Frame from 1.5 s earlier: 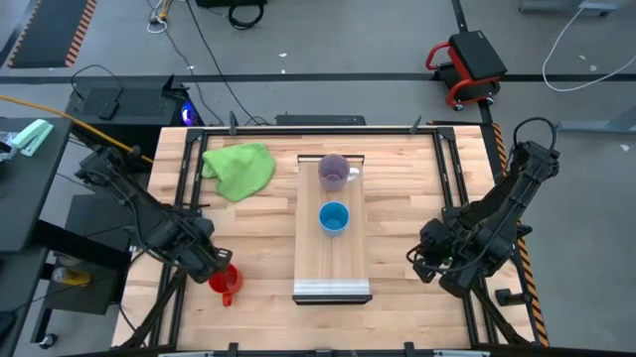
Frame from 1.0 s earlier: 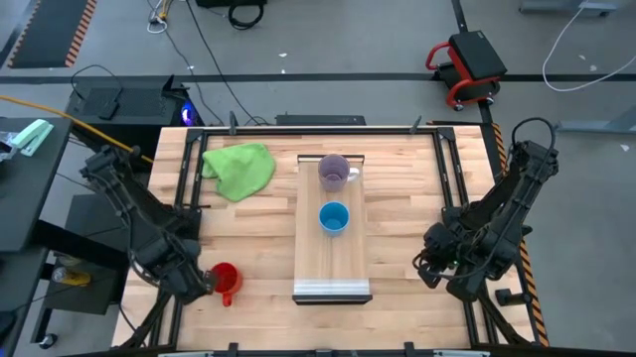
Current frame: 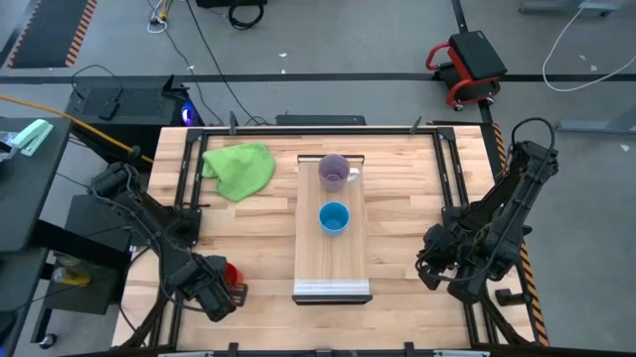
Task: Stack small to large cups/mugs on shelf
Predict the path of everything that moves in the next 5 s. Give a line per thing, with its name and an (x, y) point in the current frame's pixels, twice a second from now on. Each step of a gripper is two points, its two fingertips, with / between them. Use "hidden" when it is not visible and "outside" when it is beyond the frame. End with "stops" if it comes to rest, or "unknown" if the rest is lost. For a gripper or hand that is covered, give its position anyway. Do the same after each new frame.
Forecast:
robot's left gripper: (218, 301)/(223, 302) (233, 298)/(237, 298) (222, 301)/(225, 302) (234, 297)/(236, 298) (233, 306)/(234, 307) (221, 306)/(221, 306) (235, 290)/(236, 290) (237, 283)/(242, 285) (235, 284)/(241, 287) (238, 287)/(244, 289) (233, 291)/(234, 292)

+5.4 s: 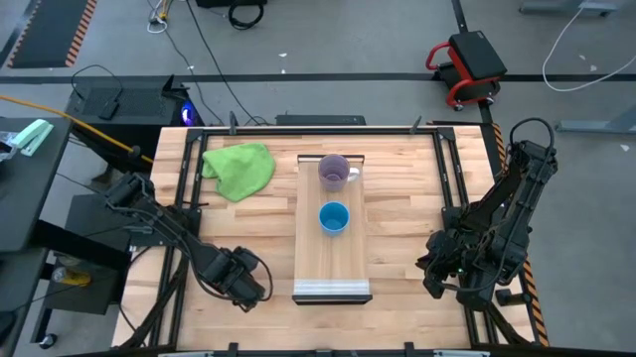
robot's left gripper: (236, 287)/(236, 288) (240, 283)/(240, 283) (236, 278)/(236, 279) (238, 276)/(236, 281) (246, 275)/(247, 285) (222, 279)/(230, 279) (249, 276)/(252, 276) (261, 281)/(263, 281) (275, 270)/(276, 270) (244, 276)/(246, 275) (225, 277)/(226, 276)

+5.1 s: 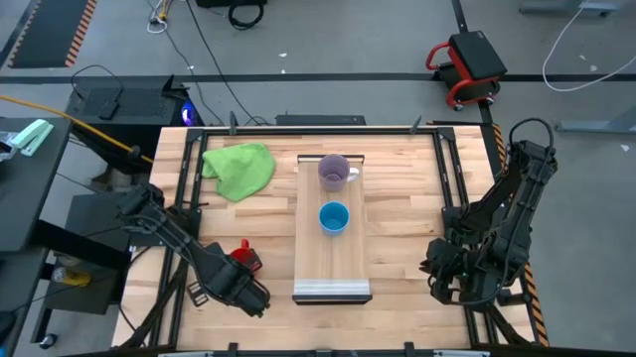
robot's left gripper: (225, 278)/(226, 277) (256, 292)/(258, 292) (301, 300)/(303, 301) (283, 290)/(285, 291) (254, 268)/(257, 269) (238, 266)/(240, 266) (239, 264)/(240, 264) (237, 262)/(239, 262) (232, 272)/(234, 272) (221, 265)/(224, 265) (218, 268)/(226, 267)
robot's right gripper: (421, 268)/(422, 264) (420, 268)/(421, 264) (416, 267)/(417, 263) (416, 267)/(417, 263) (402, 278)/(403, 274) (387, 293)/(387, 291) (377, 289)/(376, 287) (373, 287)/(372, 285) (374, 283)/(373, 281) (384, 287)/(383, 284) (386, 291)/(385, 286)

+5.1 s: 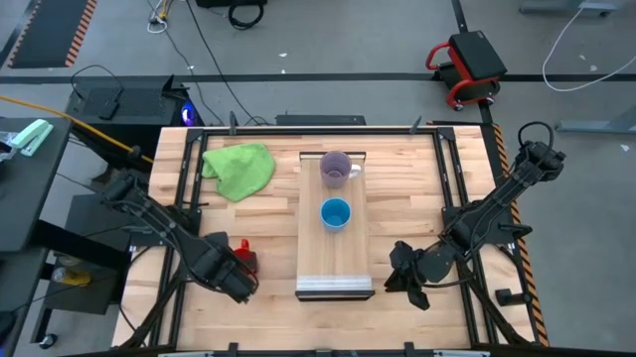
robot's left gripper: (222, 270)/(230, 269) (224, 268)/(232, 266) (222, 267)/(231, 265) (222, 266)/(232, 264) (217, 264)/(225, 263) (210, 258)/(215, 257) (210, 253)/(214, 252) (230, 270)/(232, 271) (233, 267)/(239, 270) (233, 271)/(241, 276) (232, 272)/(236, 274)

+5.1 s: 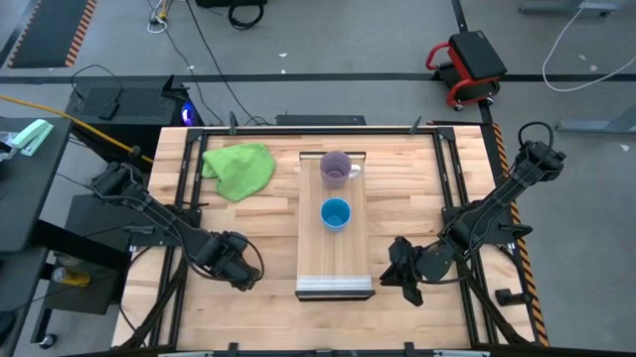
red mug: hidden hidden (234, 259) (245, 253) (262, 246) (277, 242) (294, 240) (299, 241) (301, 242) stops
robot's left gripper: (233, 272)/(236, 273) (236, 272)/(236, 273) (230, 268)/(230, 269) (237, 260)/(237, 260) (250, 256)/(250, 256) (272, 252)/(272, 252) (285, 255)/(284, 256) (285, 254)/(285, 254) (289, 257)/(289, 257) stops
robot's right gripper: (381, 283)/(380, 278) (379, 280)/(379, 275) (377, 276)/(377, 272) (371, 265)/(372, 260) (364, 243)/(366, 239) (363, 240)/(365, 237) (369, 234)/(370, 233) (364, 238)/(365, 238) (361, 233)/(361, 232) stops

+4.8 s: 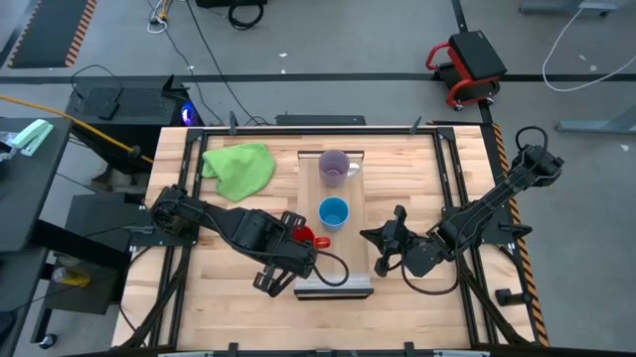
robot's left gripper: (292, 256)/(292, 257) (292, 261)/(291, 262) (298, 255)/(295, 260) (303, 238)/(300, 249) (277, 187)/(280, 194) (272, 199)/(274, 201) (268, 186)/(268, 186) (269, 219)/(269, 219) (264, 223)/(265, 224) (279, 220)/(282, 222) (281, 231)/(286, 235)
robot's right gripper: (360, 232)/(361, 231) (361, 232)/(361, 231) (361, 232)/(361, 231) (360, 233)/(361, 232) (367, 241)/(367, 240) (409, 238)/(409, 238) (410, 249)/(410, 248) (414, 240)/(414, 239) stops

